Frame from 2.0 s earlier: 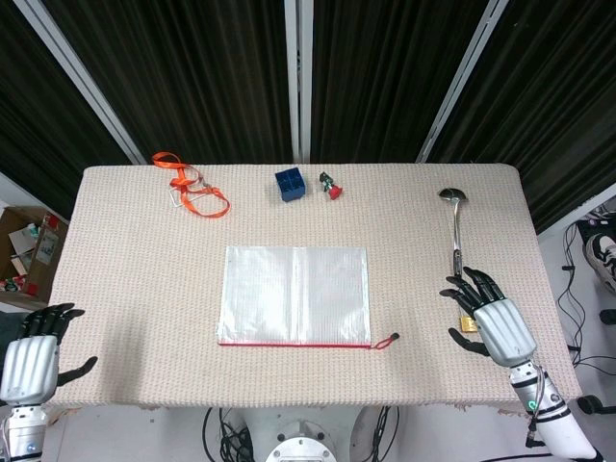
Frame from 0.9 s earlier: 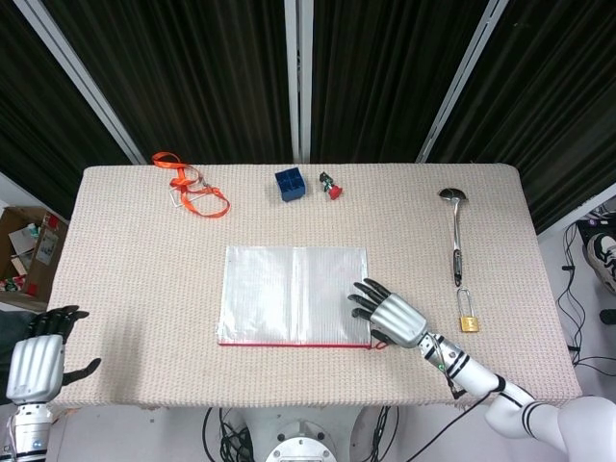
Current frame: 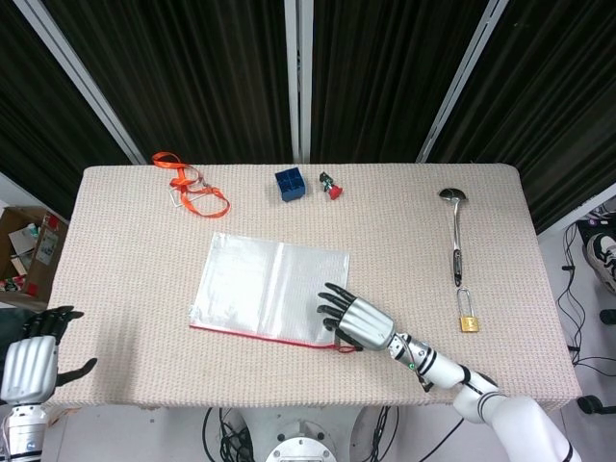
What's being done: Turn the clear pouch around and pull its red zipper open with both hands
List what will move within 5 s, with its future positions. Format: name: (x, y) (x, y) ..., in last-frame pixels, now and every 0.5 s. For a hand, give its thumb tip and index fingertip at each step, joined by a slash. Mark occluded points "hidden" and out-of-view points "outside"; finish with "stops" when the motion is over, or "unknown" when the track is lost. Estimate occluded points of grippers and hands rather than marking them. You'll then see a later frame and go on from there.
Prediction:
clear pouch with red zipper: (270, 291) (296, 282) (375, 281) (373, 273) (346, 279) (331, 287) (331, 287) (339, 280) (349, 271) stops
right robot hand: (336, 333)/(324, 325) (356, 299)/(348, 293) (408, 276)/(398, 266) (348, 285)/(335, 277) (281, 296)/(267, 287) (263, 313)/(230, 297) (265, 326)/(235, 310) (263, 314)/(243, 300) (273, 303)/(255, 287) (266, 306)/(253, 296) (262, 307)/(251, 300)

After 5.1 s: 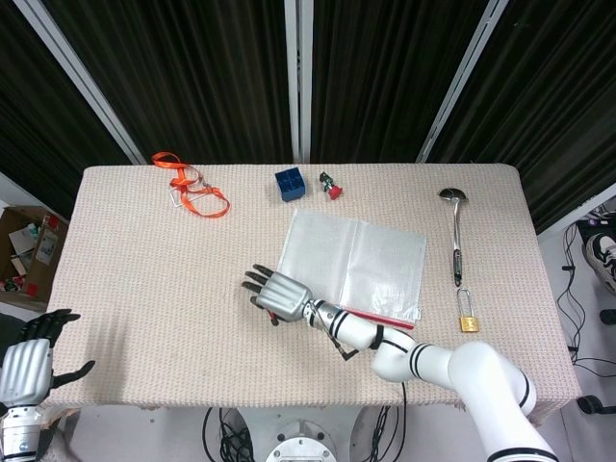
clear pouch with red zipper: (351, 269) (351, 269) (346, 270) (317, 282) (307, 286) (305, 287) (305, 286) (303, 286) (296, 286) (288, 285) (281, 288)
left robot hand: (93, 362)/(80, 316) (96, 361)/(82, 315) (110, 352)/(98, 304) (179, 309)/(178, 259) (220, 319)/(211, 265) (234, 319)/(226, 268) (234, 312)/(229, 268) (233, 310)/(229, 267) (227, 309)/(234, 266) (217, 306)/(237, 266) (206, 300)/(224, 261)
right robot hand: (262, 307)/(251, 300) (260, 308)/(251, 301) (252, 306)/(243, 299) (228, 307)/(220, 300) (221, 306)/(212, 299) (219, 305)/(210, 297) (219, 303)/(210, 296) (220, 302)/(211, 294) (228, 307)/(219, 299) (244, 313)/(236, 307) (264, 317)/(256, 311)

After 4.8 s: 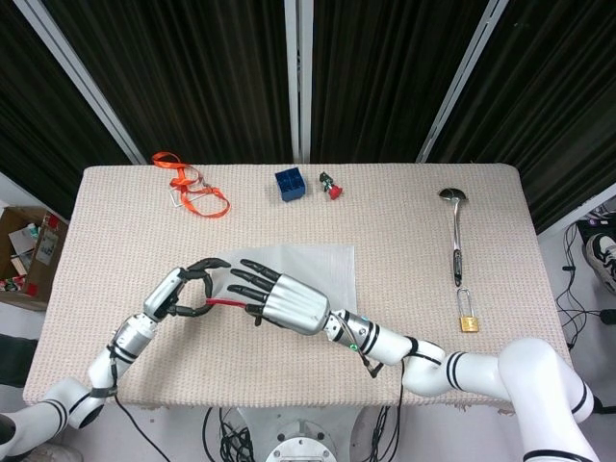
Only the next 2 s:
left robot hand: (211, 304)/(231, 266) (198, 294)/(214, 255) (187, 287)/(198, 250) (186, 285)/(195, 249) (186, 296)/(189, 252)
right robot hand: (253, 315)/(245, 309) (280, 321)/(272, 315) (318, 342)/(310, 334) (343, 347)/(335, 340) (365, 335)/(336, 298)

